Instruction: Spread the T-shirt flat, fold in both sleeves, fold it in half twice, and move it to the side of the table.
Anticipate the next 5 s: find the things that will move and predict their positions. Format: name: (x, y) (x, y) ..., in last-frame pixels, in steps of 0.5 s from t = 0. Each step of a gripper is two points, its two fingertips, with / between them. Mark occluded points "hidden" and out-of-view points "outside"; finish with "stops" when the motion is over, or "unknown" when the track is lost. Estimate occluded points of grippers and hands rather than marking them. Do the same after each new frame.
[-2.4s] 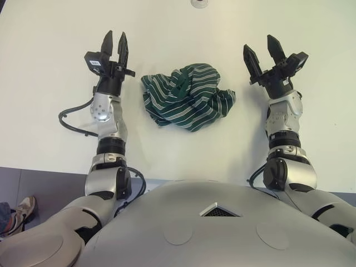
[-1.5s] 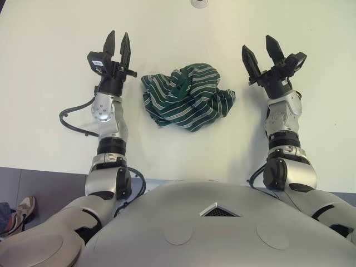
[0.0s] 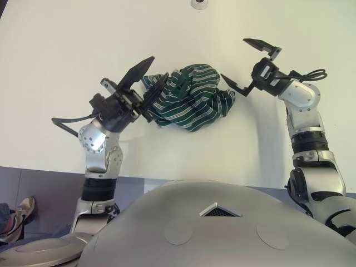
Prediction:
green striped T-shirt: (187, 97) (186, 96) (197, 103) (196, 102) (196, 101) (196, 101) (195, 100) (186, 97) (174, 92) (180, 104) (185, 106)
left gripper: (154, 57)/(168, 73) (137, 76)/(149, 86) (164, 90)/(166, 105) (159, 96)/(163, 111) (155, 102)/(160, 118) (171, 113)/(176, 127) (170, 104)/(173, 113) (154, 89)/(156, 95) (134, 73)/(138, 77) (152, 116)/(153, 119) (144, 109)/(145, 112)
right gripper: (243, 39)/(220, 74) (221, 45)/(210, 83) (212, 26)/(195, 73) (215, 47)/(199, 91) (218, 68)/(204, 109) (218, 72)/(204, 112) (216, 73)/(202, 112) (217, 74)/(203, 112) (218, 74)/(205, 112) (219, 90)/(211, 123) (237, 108)/(234, 142)

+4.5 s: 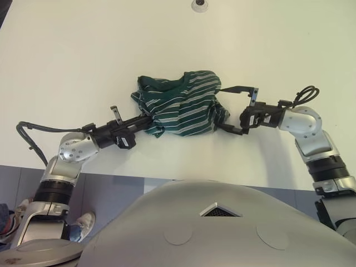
green striped T-shirt: (180, 104) (185, 106) (173, 103) (168, 107) (169, 108) (169, 108) (169, 107) (169, 108) (171, 106) (171, 117) (172, 120)
left gripper: (152, 116)/(153, 119) (144, 109)/(145, 112) (123, 88)/(126, 91) (129, 105)/(135, 115) (123, 97)/(133, 114) (123, 93)/(132, 111) (125, 93)/(135, 111) (126, 92)/(137, 110) (127, 90)/(137, 108) (114, 70)/(128, 87) (112, 64)/(127, 80)
right gripper: (219, 90)/(211, 123) (237, 108)/(234, 142) (258, 77)/(244, 118) (250, 53)/(231, 94) (230, 51)/(217, 86) (212, 54)/(207, 83) (205, 67)/(202, 79) (201, 80)/(201, 84) (204, 74)/(203, 77) (206, 152)/(207, 155) (211, 166)/(214, 173)

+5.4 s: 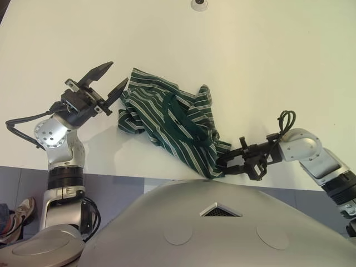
green striped T-shirt: (173, 120) (175, 120) (175, 120) (175, 120) (181, 111) (186, 102) (192, 95) (200, 91) (202, 92) (208, 95) (218, 90)
left gripper: (113, 62)/(128, 78) (113, 62)/(128, 77) (113, 58)/(128, 75) (127, 63)/(141, 81) (145, 81)/(153, 97) (164, 99)/(166, 114) (170, 107)/(170, 122) (168, 110)/(169, 126) (181, 98)/(180, 112) (186, 110)/(182, 121) (184, 119)/(184, 133)
right gripper: (217, 160)/(220, 171) (232, 142)/(236, 160) (223, 52)/(216, 76) (192, 87)/(190, 104) (198, 73)/(195, 89) (204, 58)/(200, 75) (215, 48)/(209, 64) (227, 40)/(219, 56) (229, 39)/(221, 55) (235, 36)/(226, 52) (250, 31)/(238, 45)

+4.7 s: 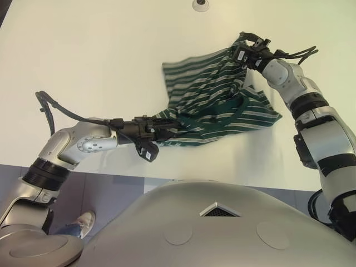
green striped T-shirt: (212, 96) (221, 85) (220, 85) (220, 85) (220, 85) (220, 85) (220, 85) (220, 85) (219, 84) (217, 86) (216, 91)
left gripper: (182, 123)/(178, 133) (186, 117)/(187, 132) (189, 95)/(189, 112) (192, 78)/(192, 96) (187, 84)/(186, 100) (187, 80)/(186, 97) (188, 82)/(187, 96) (190, 87)/(189, 93) (185, 76)/(185, 80) (182, 85)/(181, 92) (182, 113)/(180, 125)
right gripper: (240, 34)/(230, 49) (258, 28)/(244, 42) (254, 11)/(238, 29) (251, 19)/(235, 37) (249, 22)/(234, 40) (248, 28)/(233, 45) (246, 29)/(232, 47) (246, 30)/(232, 48) (247, 29)/(233, 47) (247, 31)/(232, 51) (244, 36)/(228, 61)

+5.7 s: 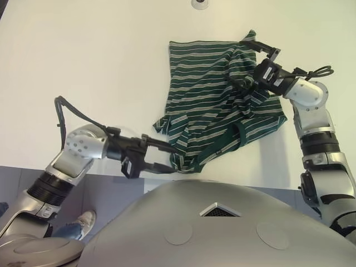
green striped T-shirt: (214, 98) (214, 98) (206, 92) (202, 88) (208, 95) (206, 100) (201, 98) (201, 90) (211, 79) (217, 80) (222, 88)
left gripper: (181, 152)/(177, 171) (185, 70)/(187, 93) (184, 50)/(183, 67) (177, 45)/(177, 60) (178, 45)/(178, 60) (178, 45)/(178, 60) (167, 35)/(169, 51) (157, 20)/(162, 39) (177, 38)/(181, 56) (198, 65)/(199, 80) (197, 63)/(198, 78)
right gripper: (239, 42)/(224, 75) (239, 67)/(223, 106) (241, 73)/(225, 110) (251, 61)/(234, 96) (252, 87)/(240, 120) (241, 128)/(239, 165) (239, 108)/(233, 145) (251, 53)/(234, 87) (267, 35)/(244, 72) (261, 47)/(238, 86) (245, 99)/(238, 135)

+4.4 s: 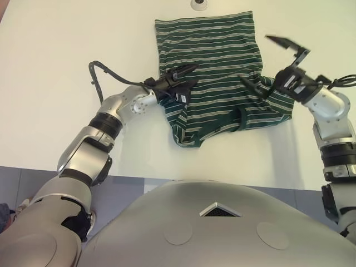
green striped T-shirt: (216, 78) (221, 85) (224, 98) (220, 97) (218, 97) (217, 99) (216, 101) stops
left gripper: (198, 66)/(199, 81) (199, 64)/(199, 78) (193, 60)/(194, 75) (189, 54)/(189, 69) (186, 51)/(186, 66) stops
right gripper: (265, 36)/(239, 76) (246, 89)/(236, 124) (242, 137)/(245, 177) (235, 114)/(231, 149) (229, 101)/(222, 135) (223, 105)/(218, 140) (218, 109)/(214, 145) (213, 111)/(210, 149) (208, 112)/(206, 151) (211, 108)/(207, 142) (207, 121)/(209, 155)

